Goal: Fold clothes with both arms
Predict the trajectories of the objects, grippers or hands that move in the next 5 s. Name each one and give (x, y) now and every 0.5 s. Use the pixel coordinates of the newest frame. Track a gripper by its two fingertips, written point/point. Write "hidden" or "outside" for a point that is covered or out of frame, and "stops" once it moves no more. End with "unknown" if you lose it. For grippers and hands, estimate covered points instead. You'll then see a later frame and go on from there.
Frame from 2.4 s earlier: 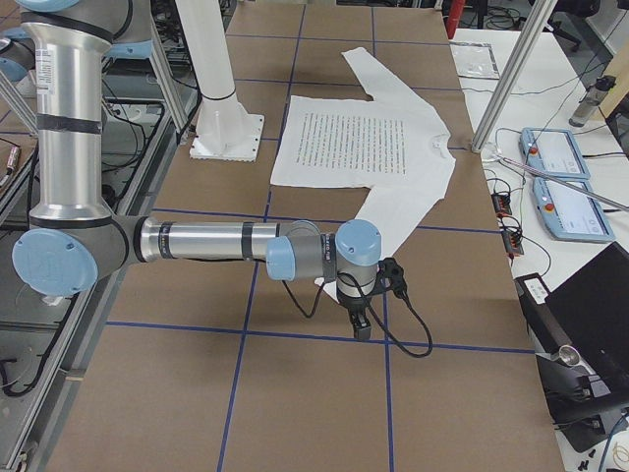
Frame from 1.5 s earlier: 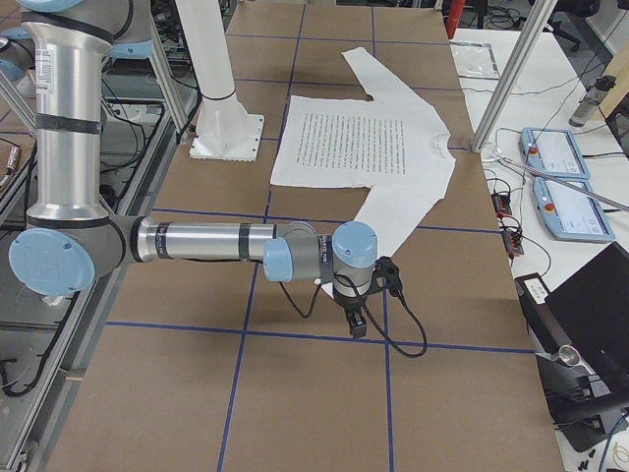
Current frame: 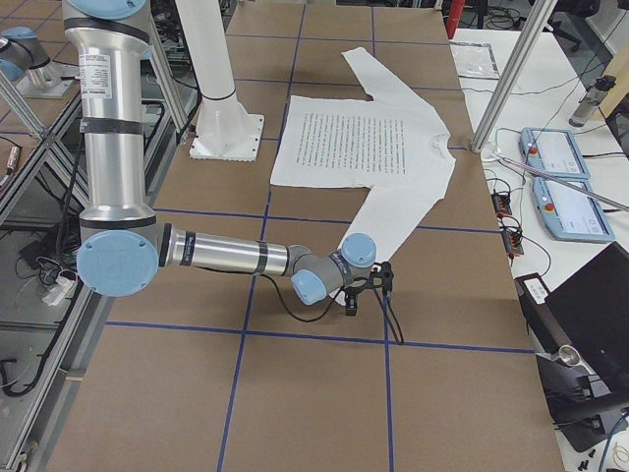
white long-sleeved shirt: (374, 154) (374, 154) (374, 154) (374, 152) (374, 150) (372, 147) (370, 143) stops
robot's left gripper: outside outside outside outside outside outside outside outside outside (364, 0)/(359, 8) (364, 20)/(362, 27)
robot's right gripper: (349, 284)/(349, 310) (346, 290)/(346, 309) (345, 298)/(345, 299) (357, 261)/(357, 262) (384, 185)/(384, 186) (392, 115)/(392, 116) (383, 84)/(383, 85) (373, 82)/(373, 82) (374, 82)/(373, 82) (376, 70)/(372, 83) (389, 80)/(381, 100)

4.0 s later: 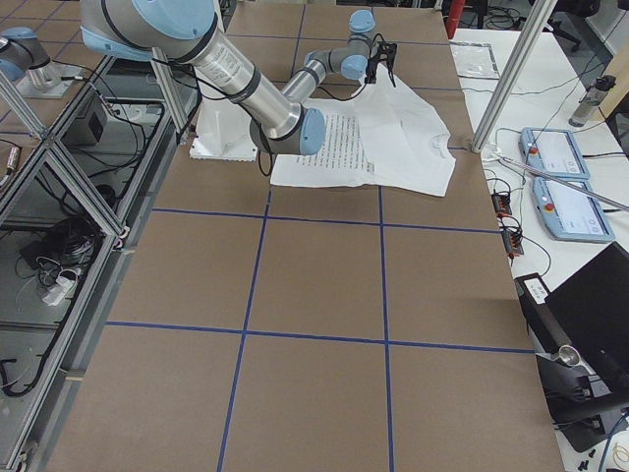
robot's left gripper: outside (364, 2)/(359, 9) (364, 22)/(362, 29) (364, 38)/(362, 45) (363, 44)/(362, 49) (361, 45)/(360, 50) (359, 48)/(359, 52) (364, 50)/(364, 50) (374, 45)/(374, 45) (382, 63)/(381, 63) (368, 97)/(368, 97)
robot's right gripper: (374, 82)/(374, 83) (377, 69)/(372, 83) (391, 83)/(382, 103) (403, 129)/(393, 151) (402, 147)/(392, 169) (402, 148)/(392, 170) (402, 146)/(392, 168) (401, 146)/(392, 169) (403, 156)/(393, 178) (399, 185)/(392, 208) (394, 200)/(388, 224)

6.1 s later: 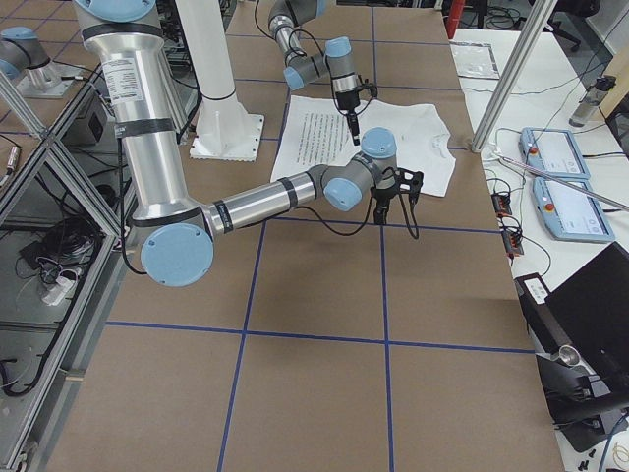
robot's left gripper: (356, 143)/(357, 145) (352, 127)/(354, 132) (356, 87)/(354, 92) (361, 71)/(359, 76) (361, 70)/(359, 75) (360, 70)/(358, 75) (360, 70)/(358, 76) (359, 71)/(358, 77) (340, 73)/(342, 79) (302, 84)/(305, 91) (286, 92)/(288, 99)
robot's right gripper: (390, 198)/(383, 223) (378, 182)/(370, 206) (336, 166)/(325, 187) (298, 165)/(285, 183) (281, 167)/(267, 182) (278, 171)/(265, 185) (276, 178)/(270, 184) (273, 179)/(273, 179) stops

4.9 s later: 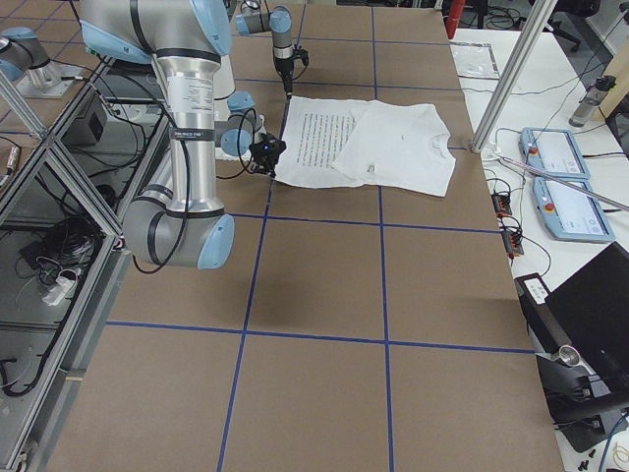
white long-sleeved shirt: (364, 145) (364, 145) (364, 145) (364, 144) (364, 144) (356, 142) (346, 139) (357, 140) (366, 140) (375, 139) (384, 139)
robot's left gripper: (287, 91)/(289, 98) (287, 93)/(289, 99) (291, 94)/(292, 99) (290, 95)/(291, 100) (290, 98)/(291, 98) (279, 91)/(279, 91) (264, 85)/(264, 85) (294, 73)/(294, 73) (351, 73)/(351, 73) (382, 82)/(382, 82) (396, 84)/(396, 84)
robot's right gripper: (274, 177)/(274, 177) (274, 176)/(274, 177) (274, 176)/(274, 177) (274, 176)/(274, 177) (274, 176)/(274, 176) (266, 170)/(265, 171) (256, 163)/(256, 163) (287, 155)/(287, 155) (347, 158)/(347, 159) (394, 166)/(394, 166) (415, 169)/(415, 170)

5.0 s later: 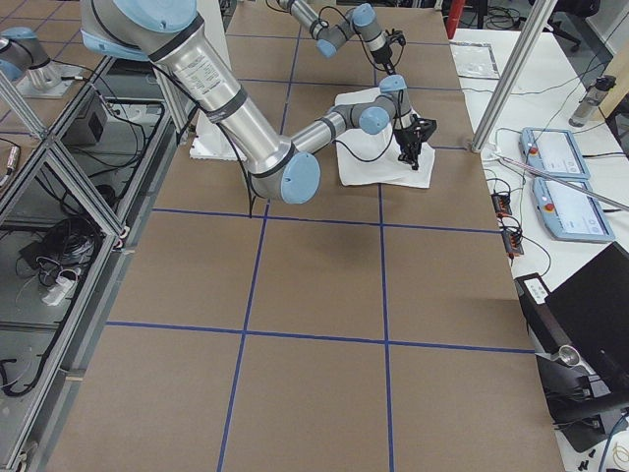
white long-sleeved shirt: (384, 139) (385, 140) (385, 142) (385, 143) (385, 143) (385, 143) (385, 143) (385, 143) (357, 156) (335, 166) (323, 170)
robot's left gripper: (396, 84)/(396, 84) (400, 90)/(400, 90) (402, 88)/(403, 91) (405, 82)/(407, 86) (403, 80)/(406, 85) (403, 80)/(406, 84) (402, 80)/(404, 84) (400, 80)/(403, 84) (394, 77)/(396, 80) (356, 80)/(360, 81) (317, 97)/(323, 100)
robot's right gripper: (415, 170)/(415, 170) (416, 173)/(416, 174) (422, 168)/(418, 174) (401, 161)/(391, 172) (361, 166)/(348, 179) (353, 173)/(338, 186) (349, 178)/(338, 186) (342, 178)/(342, 178) (309, 173)/(309, 174) (254, 170)/(254, 171) (242, 168)/(234, 173)

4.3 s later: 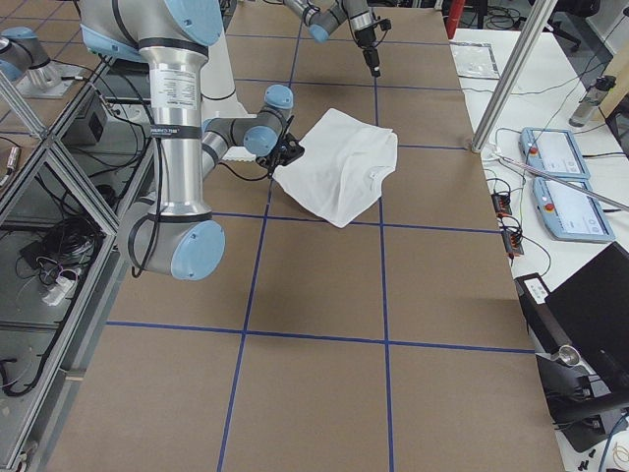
white long-sleeved shirt: (339, 165) (327, 168) (316, 172) (307, 174) (307, 174) (307, 174) (307, 174) (307, 174) (307, 174) (315, 169) (339, 154)
robot's left gripper: (374, 77)/(377, 78) (327, 91)/(332, 93) (308, 104)/(314, 109) (315, 110)/(320, 115) (318, 114)/(323, 119) (322, 116)/(324, 118) (320, 112)/(323, 115) (316, 113)/(321, 119) (312, 117)/(316, 122) (320, 116)/(321, 116) (363, 96)/(363, 96)
robot's right gripper: (271, 170)/(271, 171) (237, 171)/(236, 172) (282, 160)/(265, 170) (341, 162)/(324, 179) (351, 172)/(338, 190) stops

